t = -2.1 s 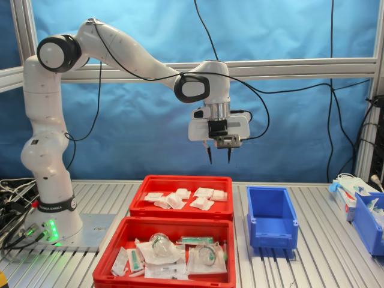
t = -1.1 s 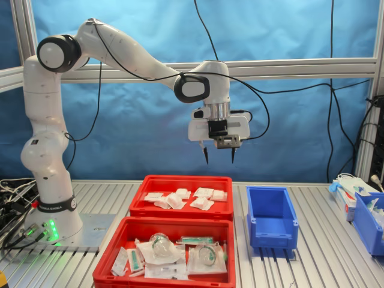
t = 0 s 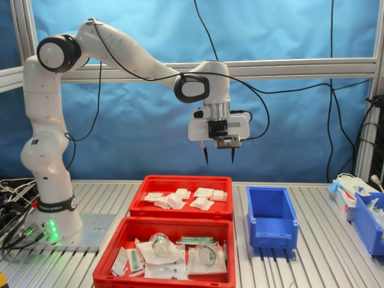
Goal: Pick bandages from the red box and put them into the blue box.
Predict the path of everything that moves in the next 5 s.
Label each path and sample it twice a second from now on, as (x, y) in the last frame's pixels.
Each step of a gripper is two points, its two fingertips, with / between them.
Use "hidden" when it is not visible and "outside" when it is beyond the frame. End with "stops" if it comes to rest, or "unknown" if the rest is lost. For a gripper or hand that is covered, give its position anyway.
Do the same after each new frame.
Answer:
gripper: (209, 160)/(232, 159) (209, 160)/(232, 159) (202, 164)/(224, 165) (195, 171)/(216, 172) (199, 183)/(219, 182) (195, 194)/(214, 193) (195, 197)/(214, 196) (194, 199)/(212, 199) (193, 199)/(211, 199) (195, 198)/(211, 198) (198, 198)/(208, 198)

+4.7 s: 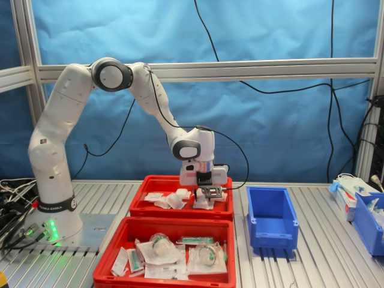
white wrapped bandage: (203, 203) (204, 203) (205, 203) (205, 204) (206, 204) (208, 195) (211, 184) (224, 171) (237, 159) (251, 164) (266, 175)
gripper: (196, 198)/(210, 198) (200, 198)/(207, 198) (203, 197)/(205, 197) (203, 197)/(205, 197) (204, 197)/(205, 197) (206, 196)/(208, 196) (209, 178)/(211, 178) (214, 165)/(216, 165) (233, 152)/(235, 152) (254, 156)/(257, 155) (266, 171)/(268, 171)

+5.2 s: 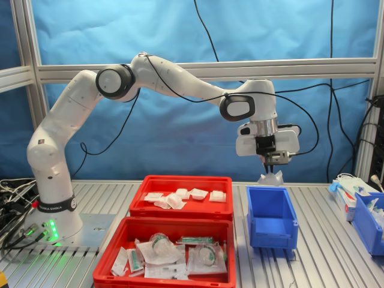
white wrapped bandage: (271, 179) (273, 177) (275, 176) (272, 209) (269, 223) stops
gripper: (268, 172)/(270, 172) (270, 169)/(272, 169) (271, 169)/(273, 169) (271, 169)/(274, 169) (266, 169)/(280, 168) (261, 170)/(285, 168) (261, 170)/(285, 167) (261, 159)/(285, 156) (259, 144)/(282, 139) (257, 143)/(279, 138) (259, 150)/(283, 147)

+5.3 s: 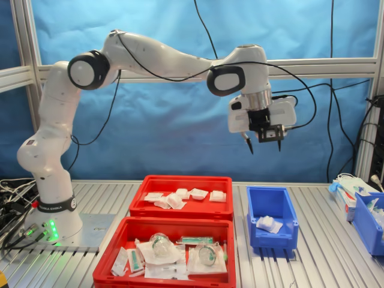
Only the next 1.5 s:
gripper: (252, 150)/(277, 147) (226, 147)/(250, 146) (200, 143)/(224, 141) (188, 139)/(211, 137)

